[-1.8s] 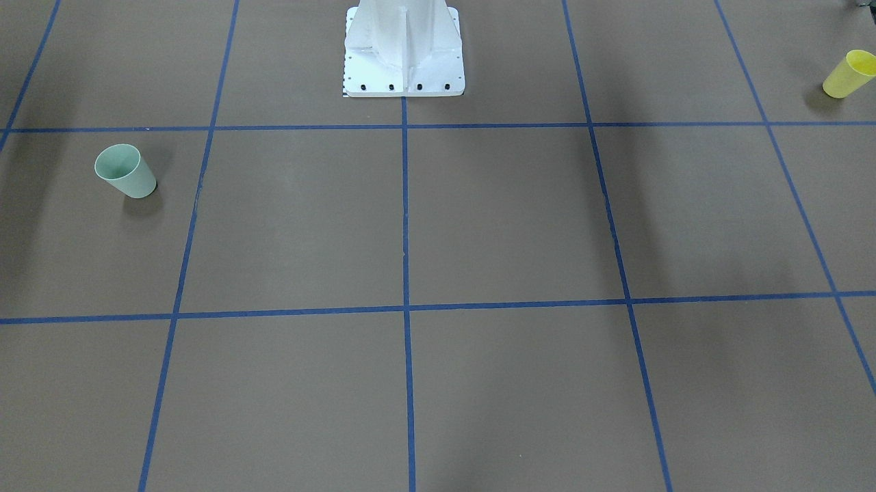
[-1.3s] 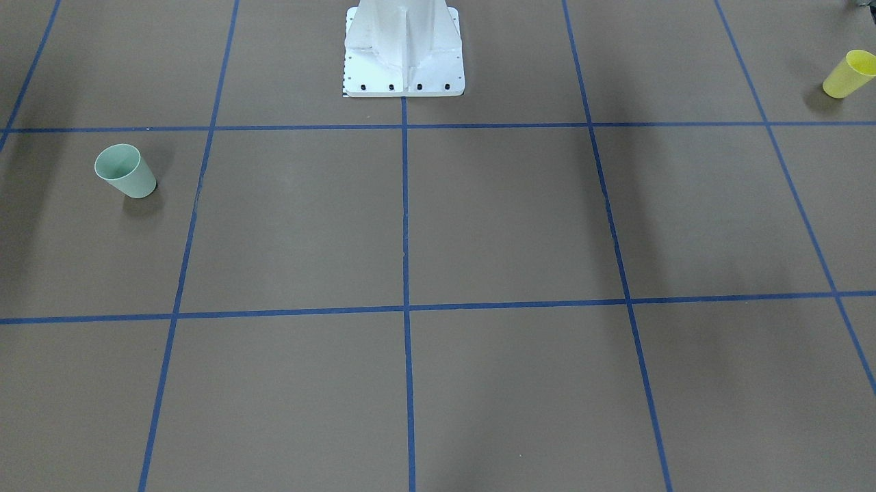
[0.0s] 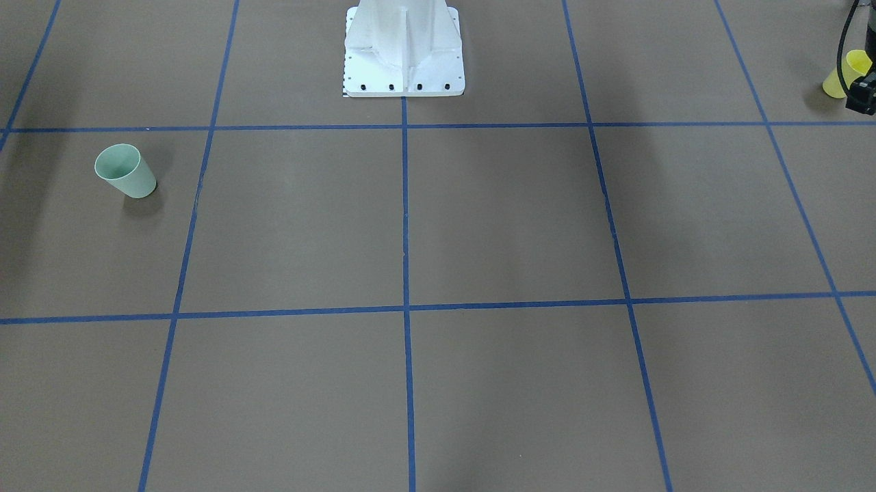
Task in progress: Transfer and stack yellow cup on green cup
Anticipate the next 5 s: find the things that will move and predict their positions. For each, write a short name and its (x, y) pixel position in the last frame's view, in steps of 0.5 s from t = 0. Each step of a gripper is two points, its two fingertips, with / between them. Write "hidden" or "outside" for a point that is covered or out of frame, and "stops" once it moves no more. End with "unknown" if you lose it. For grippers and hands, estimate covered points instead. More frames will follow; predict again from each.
robot's left gripper: outside/(871, 110) outside outside (854, 56)/(867, 95) (847, 61)/(867, 96) (831, 69)/(851, 102) (835, 69)/(856, 102) (848, 62)/(870, 94) (856, 59)/outside (864, 58)/outside outside

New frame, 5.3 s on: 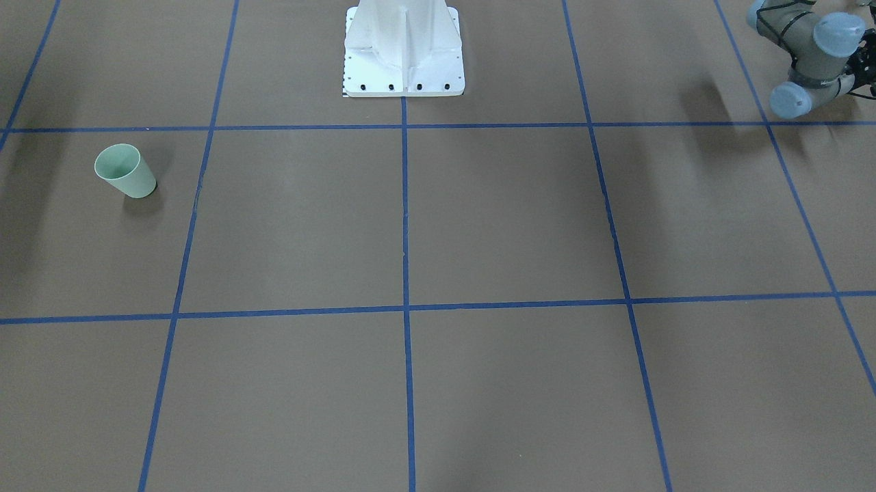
yellow cup: hidden hidden hidden hidden hidden (681, 268) (528, 216) (488, 199) (448, 182) (411, 167) (409, 165)
robot's left gripper: outside outside outside outside outside (683, 283)/(638, 270) (526, 232)/(492, 207) (446, 203)/(421, 173) (418, 192)/(397, 160) (413, 188)/(393, 155) (408, 186)/(387, 153)
robot's right gripper: outside outside outside outside outside (144, 267)/(84, 283) (287, 245)/(236, 258) (360, 205)/(313, 222) (402, 175)/(355, 194) (404, 175)/(362, 191) (400, 174)/(369, 186)

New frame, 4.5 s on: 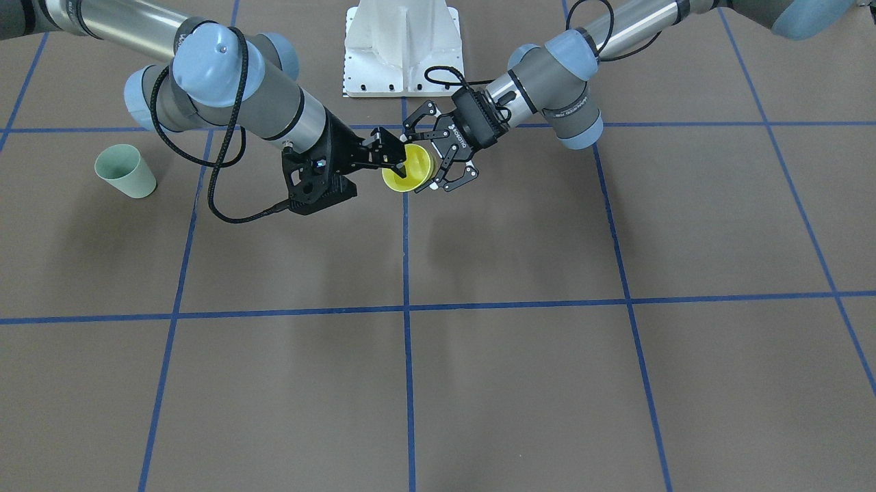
yellow cup: (411, 167) (409, 165) (407, 164) (405, 163) (401, 162) (307, 223) (208, 231) (114, 209) (90, 177) (89, 145) (95, 147)
robot's left gripper: (413, 188)/(393, 155) (408, 186)/(387, 153) (407, 187)/(387, 154) (407, 186)/(387, 153) (414, 189)/(386, 144) (429, 201)/(398, 158) (517, 245)/(473, 208) (638, 283)/(585, 256) (719, 298)/(660, 279) (769, 301)/(709, 285) (776, 303)/(716, 287)
robot's right gripper: (404, 175)/(361, 191) (400, 175)/(369, 186) (394, 173)/(377, 180) (388, 175)/(385, 176) (387, 172)/(385, 173) (301, 227)/(299, 228) (164, 277)/(161, 278) (76, 226)/(72, 227) (51, 166)/(48, 166) (69, 151)/(66, 151) (74, 155)/(71, 156)

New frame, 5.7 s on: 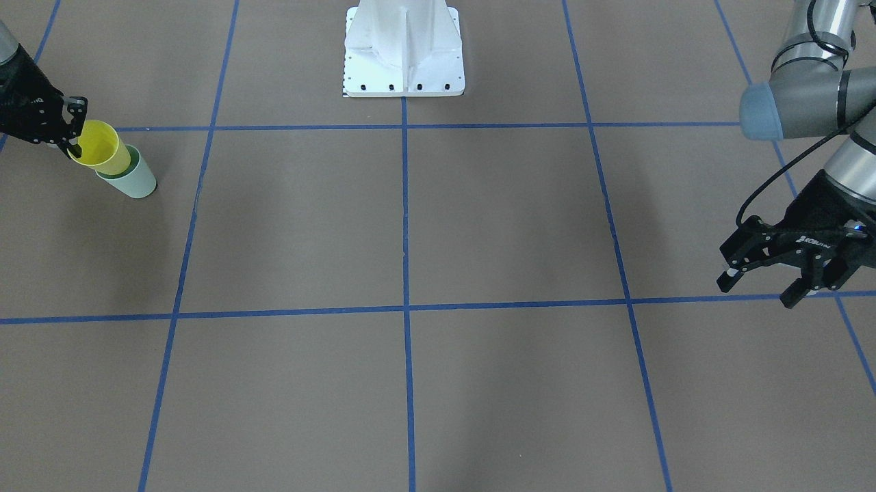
yellow cup: (103, 149) (114, 158) (122, 164) stops
robot's left gripper: (783, 303)/(724, 288) (788, 302)/(729, 287) (875, 299)/(813, 282) outside outside outside outside outside stops
robot's right gripper: (81, 155)/(78, 155) (95, 156)/(76, 160) (95, 158)/(38, 168) (70, 189)/(10, 197) outside outside outside outside outside stops

